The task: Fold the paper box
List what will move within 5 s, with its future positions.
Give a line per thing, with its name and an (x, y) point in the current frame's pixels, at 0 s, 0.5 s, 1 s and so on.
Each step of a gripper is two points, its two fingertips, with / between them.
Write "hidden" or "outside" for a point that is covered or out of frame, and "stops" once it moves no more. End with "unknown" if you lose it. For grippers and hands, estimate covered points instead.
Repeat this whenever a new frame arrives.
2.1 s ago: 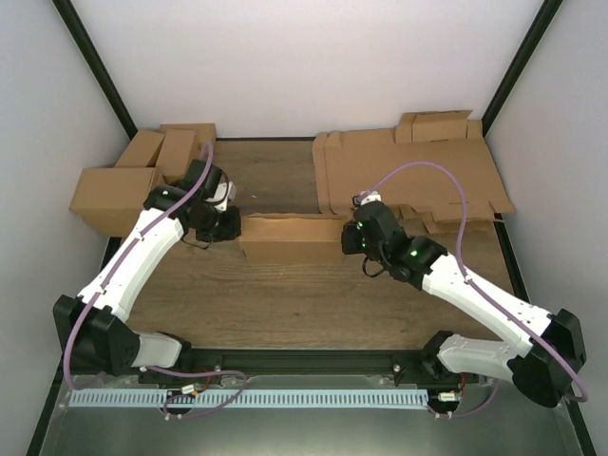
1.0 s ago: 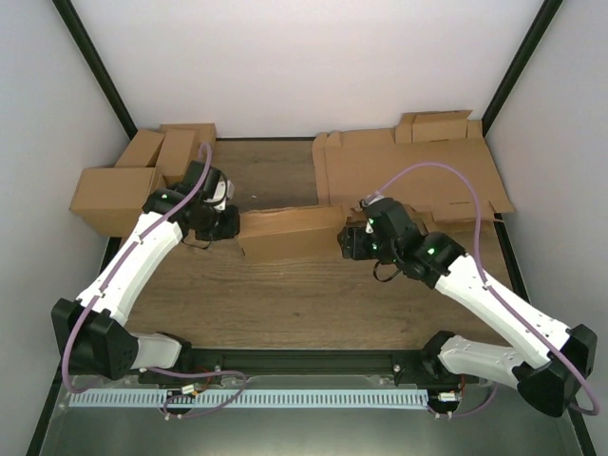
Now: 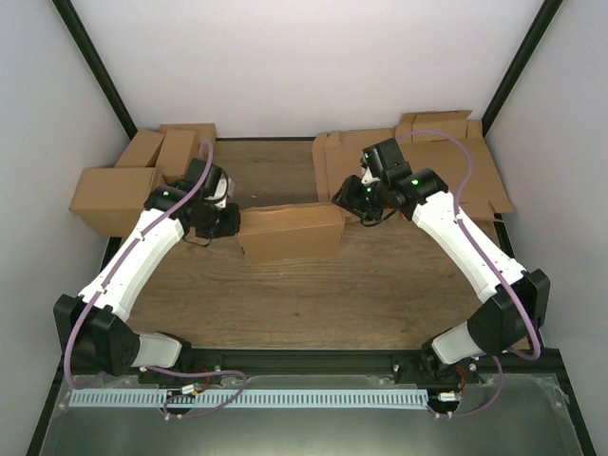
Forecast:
robot's left gripper: (236, 228)/(238, 227) (236, 227)/(237, 227) (237, 227)/(237, 227) (236, 228)/(239, 227) (235, 223)/(253, 213) (233, 231)/(240, 221) (237, 236)/(240, 231) (236, 233)/(239, 230) (236, 233)/(239, 230) (235, 231)/(240, 227) (221, 203)/(230, 196)
robot's right gripper: (334, 199)/(347, 206) (331, 199)/(348, 208) (332, 186)/(351, 197) (334, 195)/(346, 202) (338, 204)/(344, 208) (337, 205)/(344, 208) (334, 203)/(343, 207) (334, 203)/(348, 207) (334, 216)/(343, 219) (335, 214)/(342, 216) (340, 194)/(357, 196)

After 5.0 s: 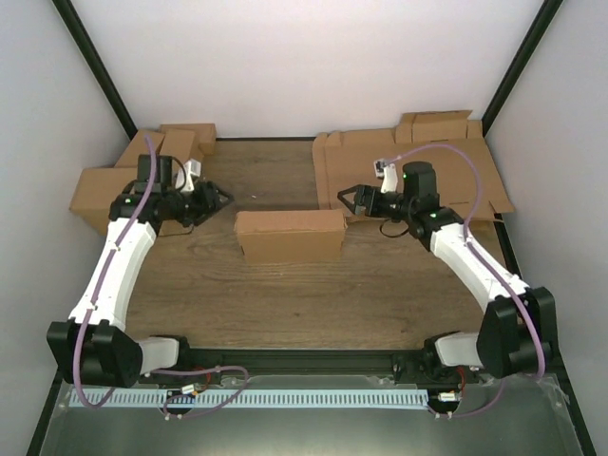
brown cardboard box: (291, 236) (291, 236) (291, 236) (291, 235) (291, 236) (291, 236) (289, 231) (287, 235) (289, 259) (288, 259) (251, 257)
robot's left gripper: (220, 207)/(232, 198) (253, 208)/(254, 207) (257, 226)/(258, 225) (197, 168)/(226, 164) (215, 226)/(237, 204) (232, 235)/(244, 219) (235, 227)/(244, 218) (223, 176)/(233, 169) (216, 252)/(239, 233) (210, 250)/(236, 232) (199, 229)/(227, 210)
robot's right gripper: (339, 195)/(358, 198) (327, 209)/(327, 209) (327, 221)/(327, 221) (357, 171)/(383, 167) (351, 201)/(376, 212) (328, 210)/(346, 221) (325, 211)/(343, 221) (317, 166)/(335, 173) (335, 259)/(362, 265) (358, 257)/(382, 266) (308, 252)/(325, 257)

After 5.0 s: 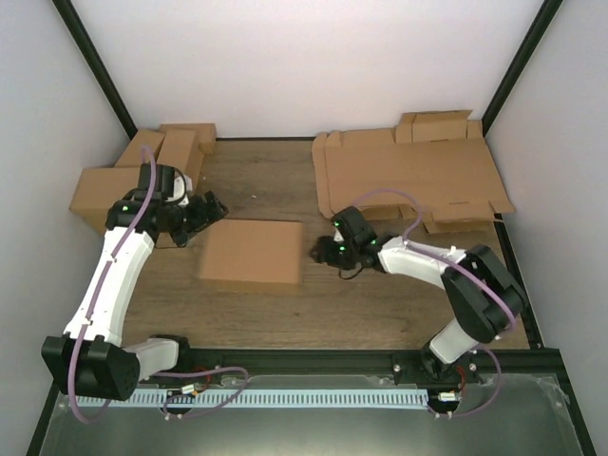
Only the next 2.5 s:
brown cardboard box: (251, 256) (201, 257) stops
robot's left gripper: (199, 229)/(227, 211) (203, 230)/(231, 212) (186, 203)/(218, 197) (171, 200)/(205, 195) (169, 210)/(202, 207) (174, 204)/(207, 203)
robot's right gripper: (311, 253)/(326, 258) (322, 216)/(351, 221) (347, 218)/(382, 210) (386, 207)/(422, 203) (391, 215)/(425, 210) (393, 213)/(426, 209)

